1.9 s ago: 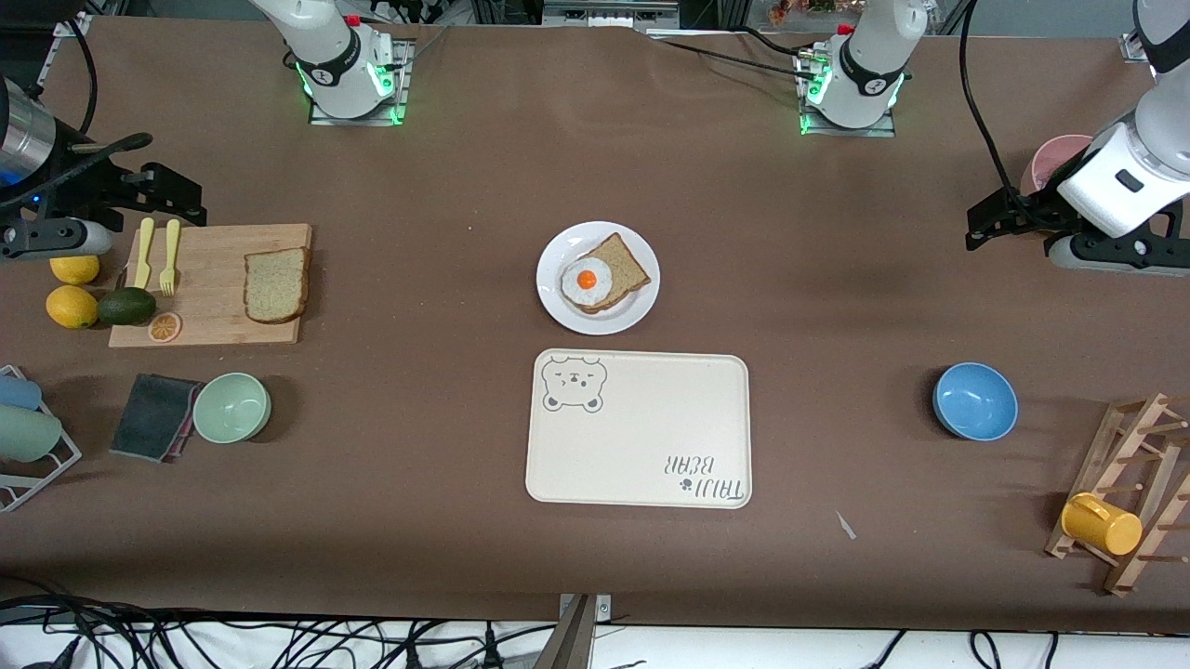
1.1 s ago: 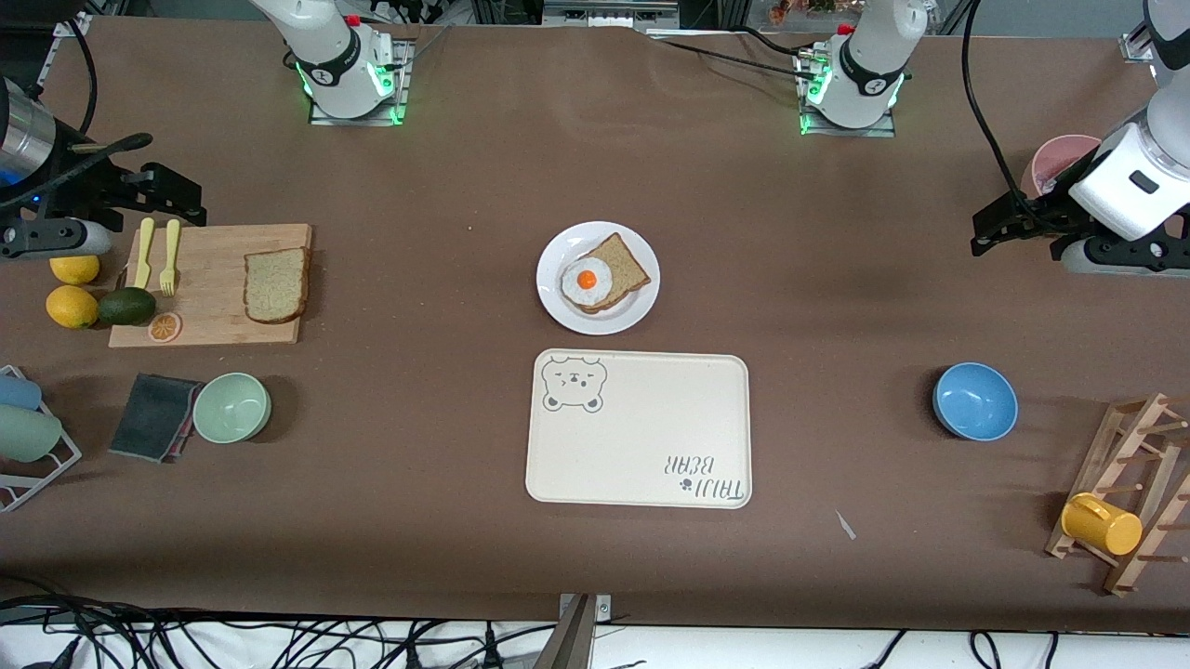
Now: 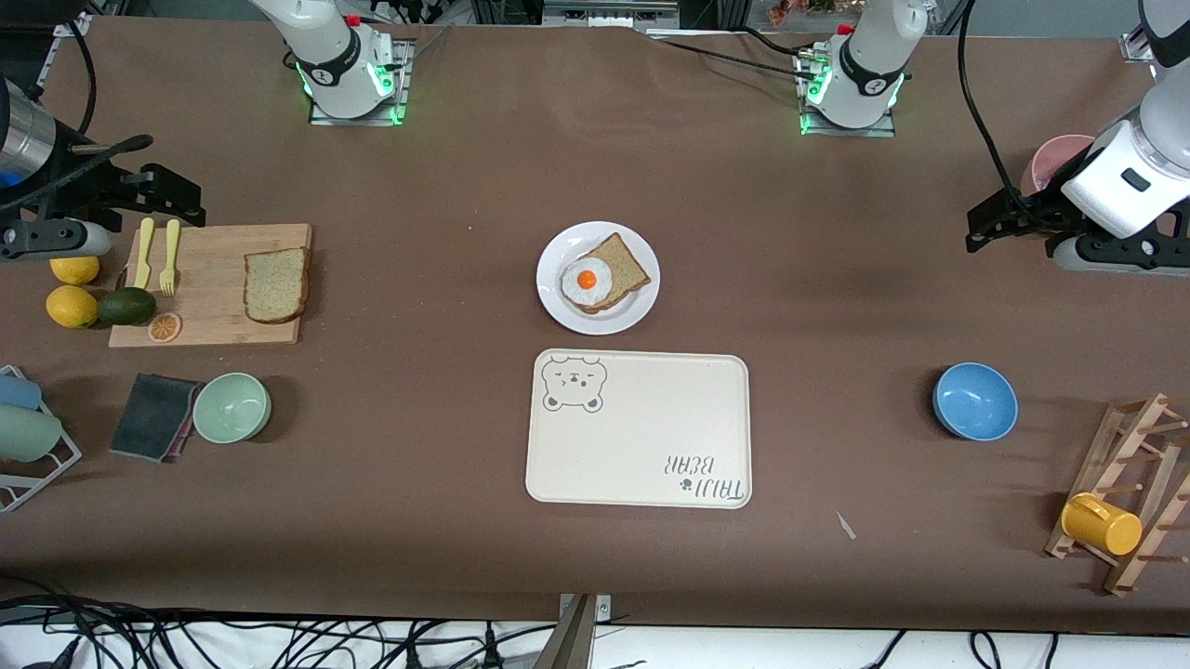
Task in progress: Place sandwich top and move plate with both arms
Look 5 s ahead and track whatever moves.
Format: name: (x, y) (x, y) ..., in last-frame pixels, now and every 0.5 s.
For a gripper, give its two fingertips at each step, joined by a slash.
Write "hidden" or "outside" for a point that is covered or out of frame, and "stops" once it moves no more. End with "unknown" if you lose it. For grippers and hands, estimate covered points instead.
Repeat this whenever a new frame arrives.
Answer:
robot's right gripper: (124, 225)/(200, 220) (131, 228)/(207, 222) (138, 230)/(213, 224) (167, 253)/(236, 249) (209, 279)/(270, 276) (243, 279)/(298, 275) (258, 283)/(309, 281) (264, 291)/(314, 288) (268, 290)/(316, 288) (273, 282)/(313, 280) (298, 277)/(324, 277)

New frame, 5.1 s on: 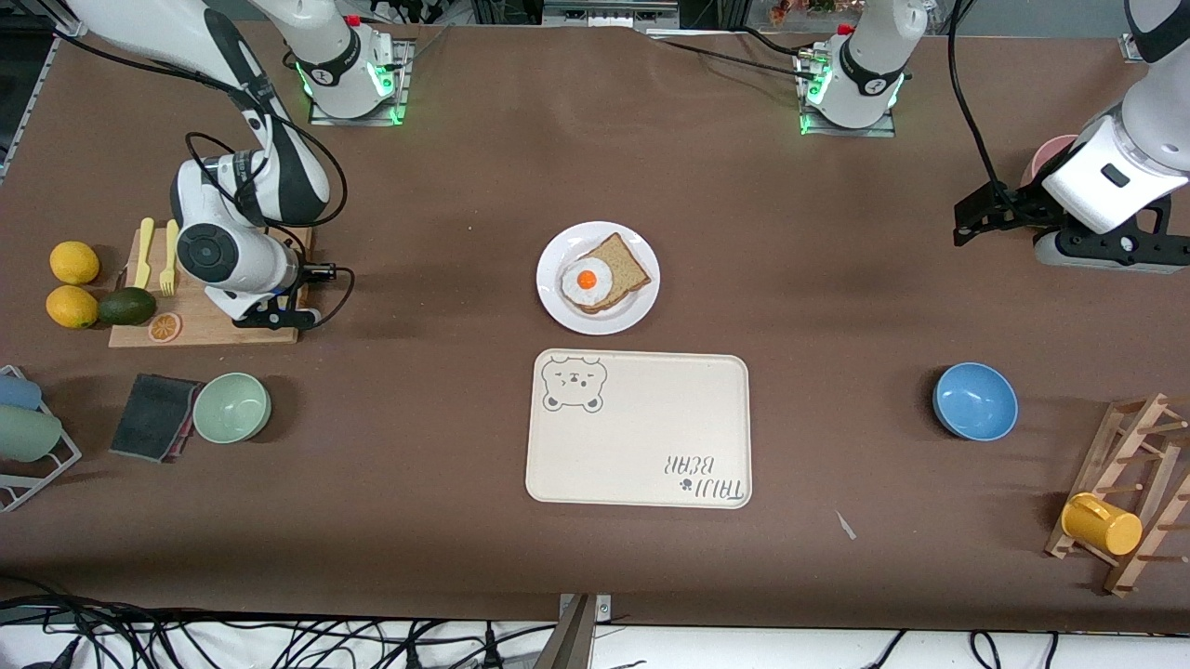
plain bread slice: (275, 284) (275, 284) (275, 284) (275, 284) (275, 284) (275, 284) (275, 284) (275, 284) (274, 286) (276, 291) (315, 294)
robot's right gripper: (297, 277)/(325, 276) (289, 285)/(320, 284) (278, 280)/(311, 278) (285, 274)/(318, 274) (295, 275)/(327, 276) (295, 277)/(321, 277) (295, 280)/(311, 280) (300, 280)/(305, 280) (296, 280)/(301, 280) (299, 278)/(303, 278) (341, 279)/(345, 279)

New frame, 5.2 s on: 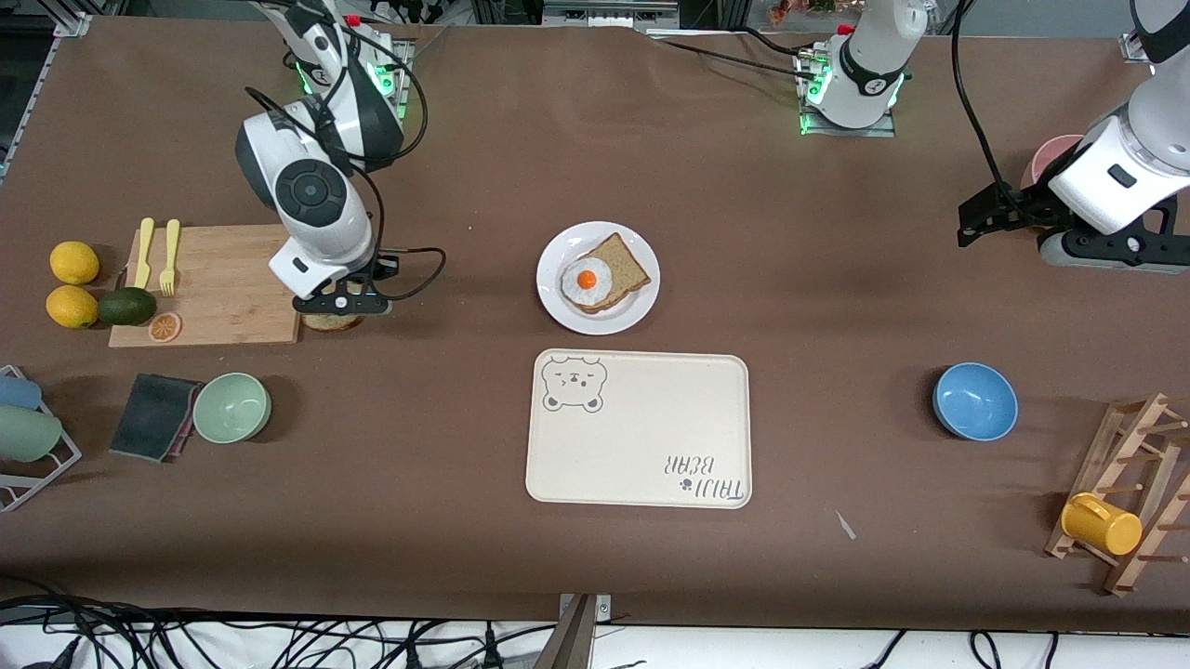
plain bread slice: (331, 295) (425, 292) (507, 279) (561, 269) (581, 264) stops
robot's left gripper: (962, 239)/(1035, 245) (962, 239)/(1035, 245) (962, 239)/(1035, 245) (962, 239)/(1035, 245) (962, 239)/(1035, 245) (963, 239)/(1036, 245) (963, 239)/(1036, 245) (940, 230)/(1011, 239) (848, 235)/(903, 251) (772, 287)/(807, 303) (719, 305)/(738, 323)
robot's right gripper: (361, 279)/(366, 280) (452, 275)/(457, 275) (551, 263)/(556, 264) (597, 260)/(601, 262) (611, 262)/(616, 263) (611, 266)/(616, 268) (597, 265)/(623, 276) (530, 277)/(579, 296) (379, 280)/(440, 285) (198, 248)/(269, 246) (133, 238)/(206, 237)

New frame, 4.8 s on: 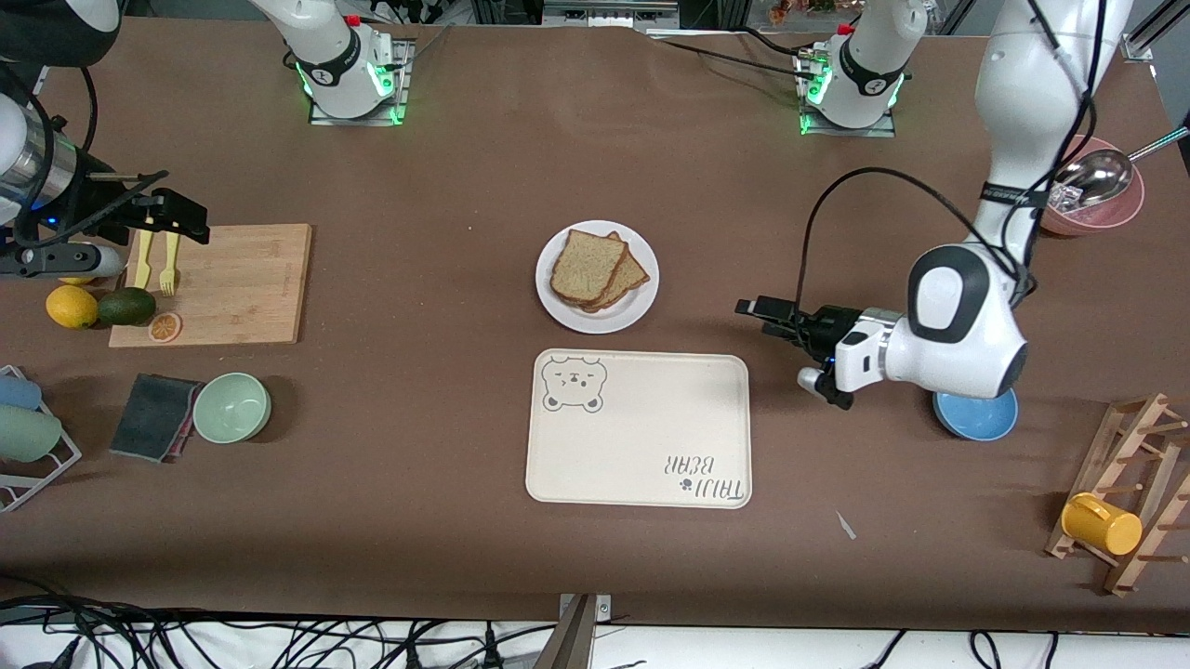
plain bread slice: (588, 268) (588, 268) (588, 268) (587, 267) (586, 266) (593, 279) (603, 297) (613, 335) (622, 390) (623, 419) (616, 422)
white plate: (597, 277) (597, 277) (597, 277) (597, 277) (595, 275) (603, 289) (613, 308) (623, 345) (633, 399) (635, 426) (631, 427)
bread slice with fried egg: (608, 273) (608, 273) (608, 273) (607, 273) (605, 272) (612, 285) (623, 304) (634, 341) (644, 392) (646, 418) (640, 418)
robot's left gripper: (739, 305)/(764, 324) (680, 300)/(699, 316) (666, 294)/(676, 307) (641, 290)/(651, 301) (638, 287)/(644, 296) (636, 289)/(637, 291) (646, 301)/(647, 303) (677, 366)/(678, 367) (688, 416)/(689, 417) (686, 426)/(687, 427) (678, 423)/(689, 429)

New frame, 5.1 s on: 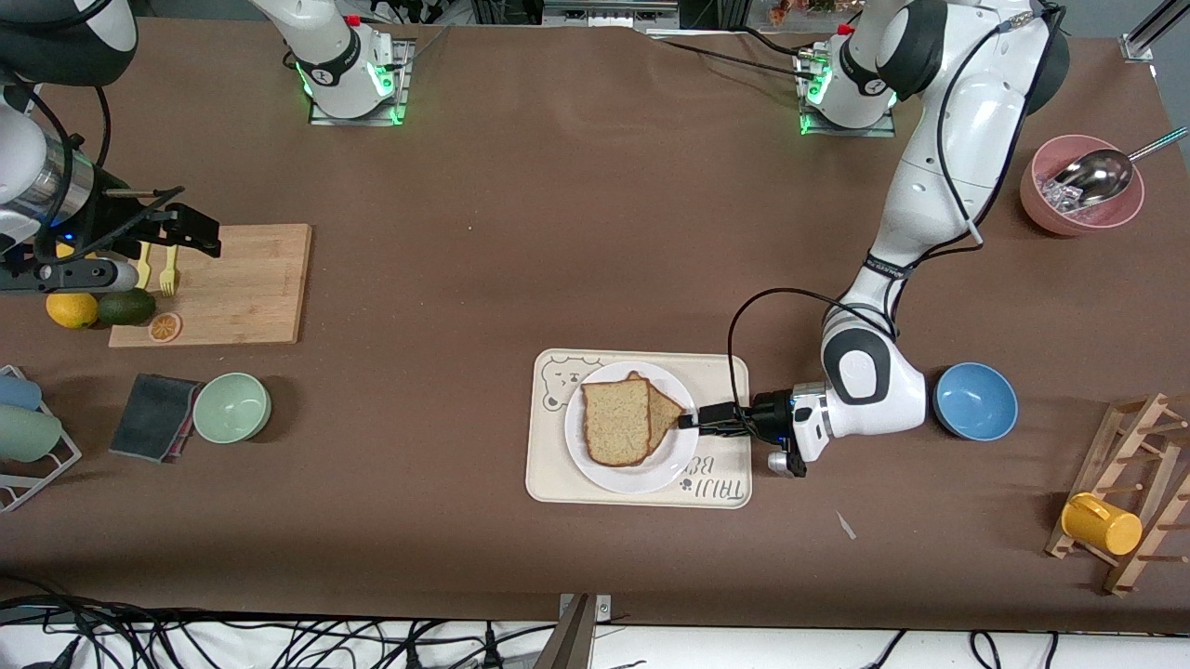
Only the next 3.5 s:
robot's left gripper: (679, 422)/(691, 429) (694, 410)/(724, 420) (743, 374)/(789, 389) (790, 331)/(848, 348) (841, 240)/(908, 258) (908, 231)/(979, 241) (947, 216)/(1019, 223) (948, 219)/(1020, 225)

